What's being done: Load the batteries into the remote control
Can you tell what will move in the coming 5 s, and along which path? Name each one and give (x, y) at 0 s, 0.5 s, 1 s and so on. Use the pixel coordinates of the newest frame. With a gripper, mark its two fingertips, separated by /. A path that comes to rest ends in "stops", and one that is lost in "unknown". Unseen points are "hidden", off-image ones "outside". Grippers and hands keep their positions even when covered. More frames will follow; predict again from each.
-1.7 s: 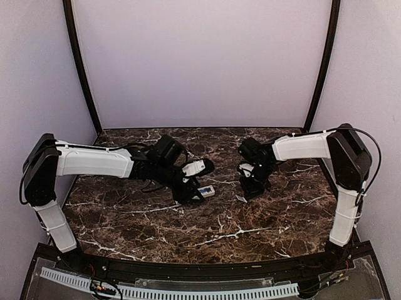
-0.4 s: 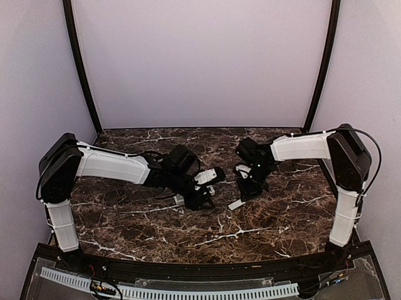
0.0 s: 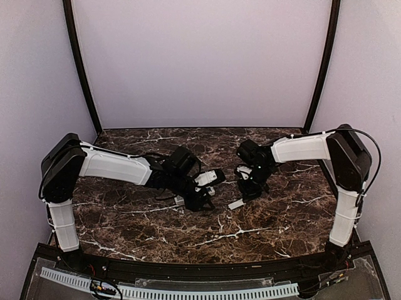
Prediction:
white battery cover: (237, 204) (233, 205) (229, 207) (229, 208) (228, 209) stops
robot's left gripper: (210, 199)/(213, 209) (210, 200)/(214, 210) (211, 201)/(215, 212) (213, 205)/(216, 219) (216, 205)/(218, 215) (216, 205)/(218, 215) (216, 205)/(218, 215) (215, 205)/(217, 216) (215, 205)/(217, 216) (215, 205)/(217, 216) (219, 208)/(220, 220)
robot's right gripper: (244, 202)/(244, 201) (242, 203)/(242, 203) (239, 206)/(239, 206) (239, 209)/(239, 209) (238, 208)/(238, 208) stops

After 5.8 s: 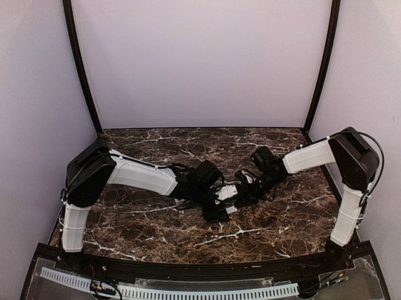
robot's left gripper: (224, 208)/(228, 221) (220, 209)/(224, 221) (220, 210)/(223, 218) (222, 215)/(223, 216) (221, 212)/(222, 217) (216, 209)/(219, 219) stops

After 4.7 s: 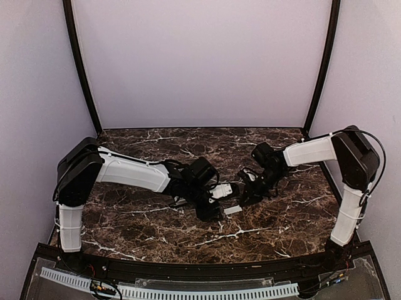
robot's left gripper: (218, 207)/(222, 220) (218, 207)/(221, 220) (211, 210)/(214, 222) (209, 208)/(212, 219) (212, 206)/(215, 218) (214, 208)/(217, 223) (214, 209)/(216, 223) (214, 208)/(217, 223) (207, 214)/(209, 229) (210, 211)/(212, 227) (210, 211)/(212, 227)

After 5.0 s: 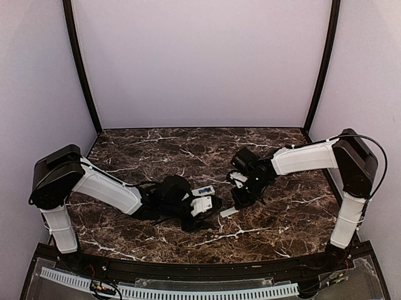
white battery cover: (229, 212) (226, 217) (222, 222) (221, 223) (221, 225) (224, 226) (225, 228) stops
robot's left gripper: (210, 211)/(212, 227) (214, 211)/(215, 226) (216, 215)/(216, 230) (213, 217)/(213, 231) (206, 214)/(207, 228) (205, 216)/(207, 230) (208, 218)/(209, 232) (210, 218)/(211, 233) stops
robot's right gripper: (237, 208)/(237, 208) (236, 208)/(237, 208) (231, 217)/(231, 217) (228, 221)/(228, 221) (231, 223)/(231, 223) (237, 225)/(239, 225) (232, 225)/(232, 225) (234, 226)/(234, 226) stops

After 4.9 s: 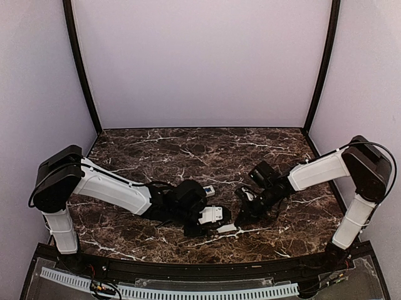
white battery cover: (227, 229) (227, 228) (229, 227) (230, 227) (233, 227) (238, 227) (239, 227) (241, 227) (237, 227) (232, 227) (236, 225)
robot's right gripper: (236, 225)/(236, 225) (237, 226)/(237, 226) (239, 225)/(239, 225) (239, 225)/(239, 225) (244, 223)/(244, 223) (246, 220)/(246, 220) (246, 224)/(246, 224) (250, 223)/(250, 223) (252, 223)/(252, 223) (252, 224)/(252, 224) (242, 220)/(242, 220)

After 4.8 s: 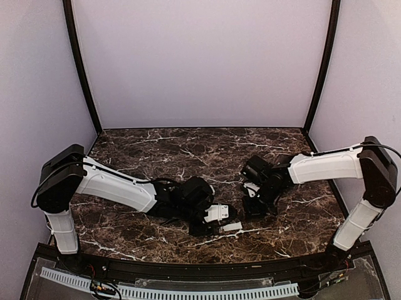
white battery cover: (232, 227) (241, 223) (237, 226) (233, 228) hidden hidden hidden (234, 150) (230, 123) stops
robot's left gripper: (217, 219)/(217, 235) (217, 219)/(217, 234) (217, 219)/(217, 234) (228, 221)/(227, 233) (228, 225)/(226, 236) (230, 226)/(230, 227) (232, 214)/(232, 215) (228, 145)/(228, 145) (225, 127)/(225, 127) (228, 130)/(228, 131) (227, 125)/(228, 141)
robot's right gripper: (246, 220)/(246, 220) (242, 224)/(242, 224) (240, 224)/(240, 224) (239, 225)/(239, 225) (237, 225)/(237, 225) (237, 225)/(237, 225) (250, 188)/(254, 187) (257, 147)/(260, 135) (248, 140)/(244, 126) (234, 134)/(233, 133) (233, 131)/(233, 131)

